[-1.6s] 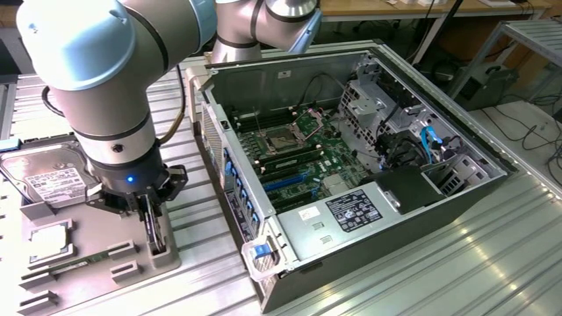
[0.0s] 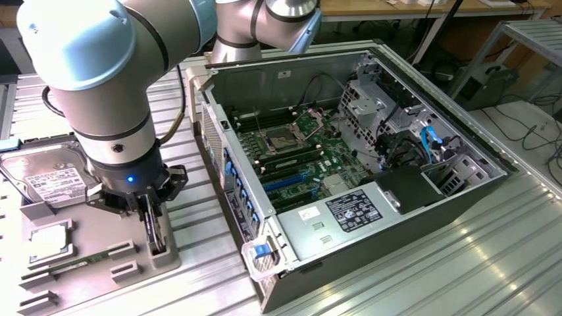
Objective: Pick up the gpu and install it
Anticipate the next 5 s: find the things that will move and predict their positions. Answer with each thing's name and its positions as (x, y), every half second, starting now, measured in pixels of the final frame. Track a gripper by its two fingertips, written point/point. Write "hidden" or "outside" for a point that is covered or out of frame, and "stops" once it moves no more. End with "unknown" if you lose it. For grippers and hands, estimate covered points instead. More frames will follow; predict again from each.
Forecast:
graphics card with black fan: (155, 227) (153, 225) (151, 223) (150, 221) (148, 219) (147, 218) (147, 216) (146, 215) (145, 213) (143, 211) (142, 209)
gripper: (156, 214)/(144, 217) (155, 213)/(144, 216) (155, 211)/(143, 214) (153, 208)/(141, 211) (152, 205)/(140, 208) (152, 203)/(139, 207) (151, 202)/(139, 205) (151, 201)/(138, 204) (151, 200)/(138, 203) (150, 197)/(137, 200) (149, 195)/(136, 198)

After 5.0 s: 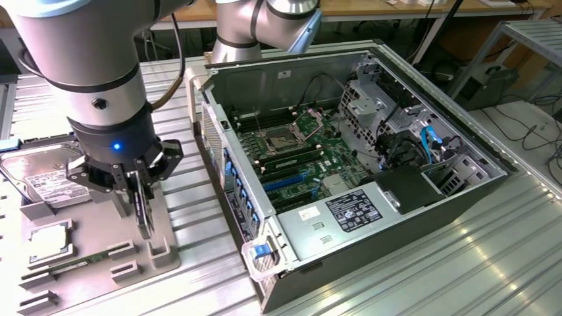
graphics card with black fan: (142, 209) (142, 208) (142, 206) (141, 205) (140, 203) (139, 200) (138, 198) (137, 196) (135, 193) (134, 189) (133, 186)
gripper: (149, 195)/(136, 198) (149, 194)/(135, 197) (148, 193)/(135, 196) (148, 191)/(134, 194) (147, 189)/(133, 192) (146, 187)/(132, 190) (145, 185)/(132, 189) (145, 183)/(131, 186) (144, 180)/(129, 183) (142, 177)/(128, 180) (141, 173)/(126, 176)

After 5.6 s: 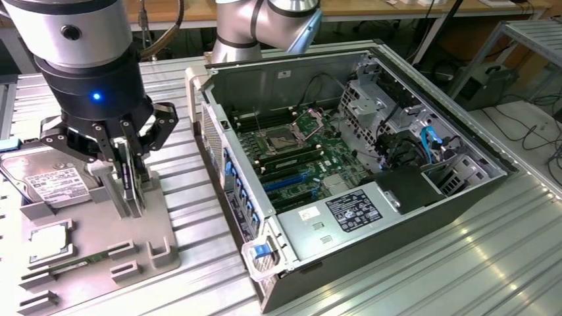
graphics card with black fan: (131, 183) (128, 173) (127, 169) (125, 162) (123, 153) (120, 147) (118, 141) (117, 136) (115, 133) (114, 130) (112, 126)
gripper: (139, 168)/(124, 171) (137, 161)/(121, 164) (136, 157)/(120, 160) (133, 150)/(117, 153) (131, 144)/(114, 147) (129, 139)/(112, 141) (128, 134)/(110, 137) (126, 130)/(108, 133) (125, 128)/(107, 131) (124, 125)/(106, 128) (123, 121)/(104, 124)

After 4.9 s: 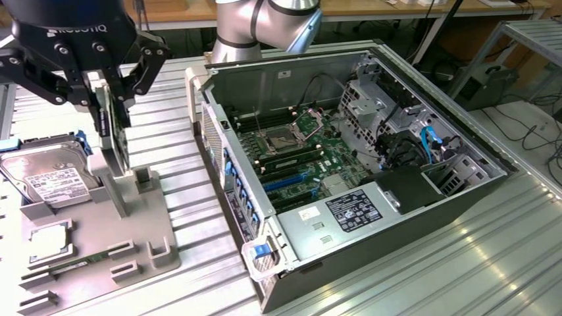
graphics card with black fan: (112, 127) (110, 122) (108, 117) (105, 109) (104, 103) (106, 102) (111, 101) (116, 101) (122, 100) (127, 99) (132, 99)
gripper: (123, 122)/(105, 125) (122, 117)/(103, 119) (119, 111)/(100, 113) (117, 104)/(97, 107) (116, 100)/(96, 103) (117, 100)/(97, 103) (124, 99)/(104, 102) (128, 99)/(109, 101) (134, 98)/(114, 100) (138, 97)/(119, 99) (143, 96)/(124, 99)

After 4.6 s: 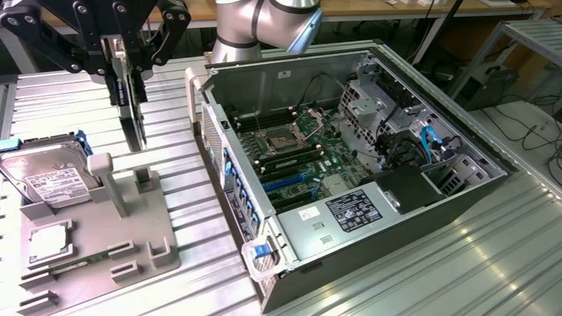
graphics card with black fan: (128, 99) (133, 98) (140, 97) (147, 95) (153, 95) (159, 94) (165, 93) (171, 92) (178, 91) (184, 91) (190, 90)
gripper: (139, 97)/(120, 99) (144, 96)/(125, 99) (150, 95)/(131, 98) (156, 94)/(138, 97) (161, 94)/(143, 96) (167, 93)/(149, 95) (172, 92)/(155, 94) (177, 91)/(160, 94) (183, 91)/(166, 93) (189, 90)/(172, 92) (194, 89)/(177, 91)

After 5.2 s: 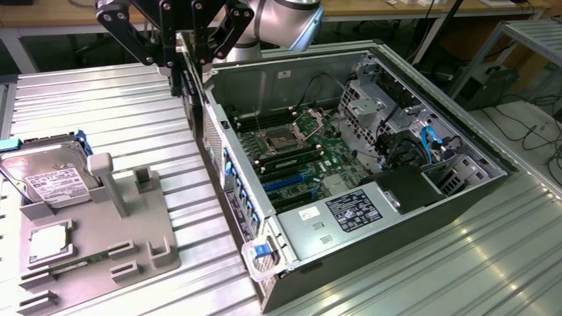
graphics card with black fan: (193, 90) (223, 86) (256, 82) (292, 76) (298, 75) (305, 74) (312, 73) (319, 72) (326, 71) (331, 70) (337, 69)
gripper: (196, 89)/(180, 91) (219, 85)/(204, 87) (256, 80)/(242, 82) (289, 75)/(276, 77) (298, 74)/(286, 76) (304, 73)/(292, 75) (310, 72)/(298, 74) (317, 71)/(306, 73) (325, 70)/(313, 72) (332, 69)/(321, 71) (337, 68)/(327, 70)

